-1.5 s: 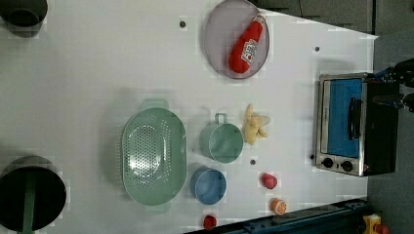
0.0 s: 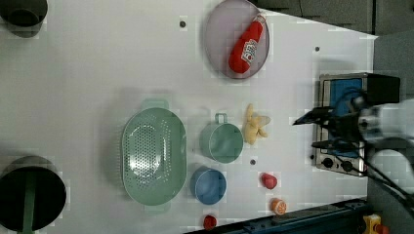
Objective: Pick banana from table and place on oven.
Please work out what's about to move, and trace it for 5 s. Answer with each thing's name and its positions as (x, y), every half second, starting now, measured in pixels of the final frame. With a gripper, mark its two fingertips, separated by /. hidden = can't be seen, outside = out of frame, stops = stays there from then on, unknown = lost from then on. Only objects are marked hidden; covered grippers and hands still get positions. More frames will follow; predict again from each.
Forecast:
plush peeled banana: (254, 126) (254, 126) (254, 126) (259, 124) (276, 119) (313, 115) (398, 117) (407, 125) (402, 128) (407, 126) (399, 123)
black robot gripper: (292, 124)/(311, 145) (272, 113)/(289, 132) (244, 130)/(262, 147) (246, 132)/(257, 141) (264, 129)/(273, 136) (299, 126)/(308, 135) (380, 128)/(393, 141) (394, 133)/(404, 142) (391, 136)/(400, 143) (402, 135)/(411, 142) outside

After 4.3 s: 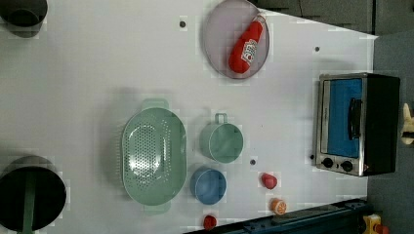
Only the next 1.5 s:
plush peeled banana: (410, 127) (402, 124) (394, 121) (387, 118)

